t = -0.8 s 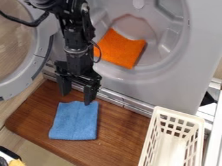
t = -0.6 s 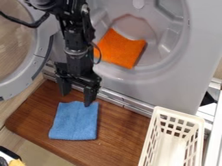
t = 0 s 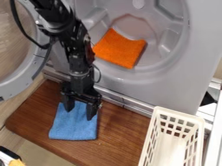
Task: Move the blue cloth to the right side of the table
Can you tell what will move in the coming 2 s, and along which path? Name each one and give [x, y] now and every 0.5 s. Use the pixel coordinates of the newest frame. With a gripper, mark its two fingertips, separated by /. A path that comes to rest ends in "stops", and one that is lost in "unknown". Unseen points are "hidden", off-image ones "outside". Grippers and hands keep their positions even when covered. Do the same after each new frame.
blue cloth: [75, 121] [75, 121] [77, 121] [98, 129] [125, 140]
black robot gripper: [68, 112]/[89, 120] [60, 119]/[80, 127] [59, 122]/[80, 130] [80, 128]/[100, 138] [106, 135]/[126, 149]

